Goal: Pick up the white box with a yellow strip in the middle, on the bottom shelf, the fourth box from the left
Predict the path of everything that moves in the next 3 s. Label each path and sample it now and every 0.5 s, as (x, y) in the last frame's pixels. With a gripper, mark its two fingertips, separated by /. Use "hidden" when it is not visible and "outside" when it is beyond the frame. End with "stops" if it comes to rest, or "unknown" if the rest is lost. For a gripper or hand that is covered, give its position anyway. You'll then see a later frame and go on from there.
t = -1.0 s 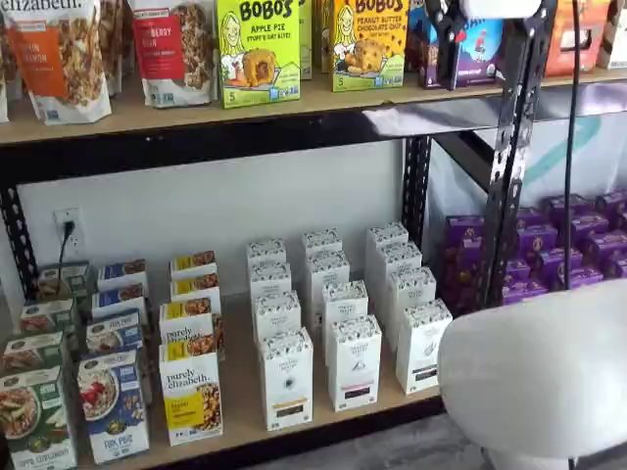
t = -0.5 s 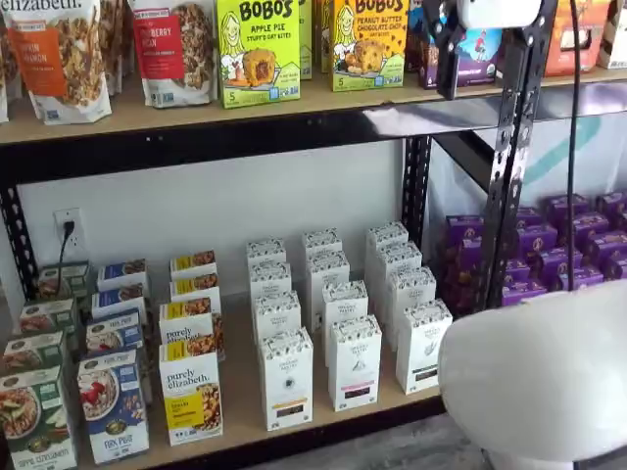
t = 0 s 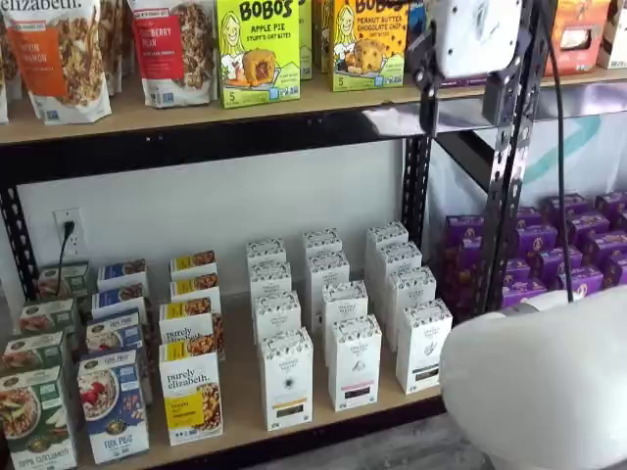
gripper: (431, 126)/(489, 115) (404, 178)/(457, 167) (379, 234)/(429, 221) (352, 268)/(400, 257) (325, 298)/(372, 288) (309, 318)/(352, 307) (302, 334)/(343, 324)

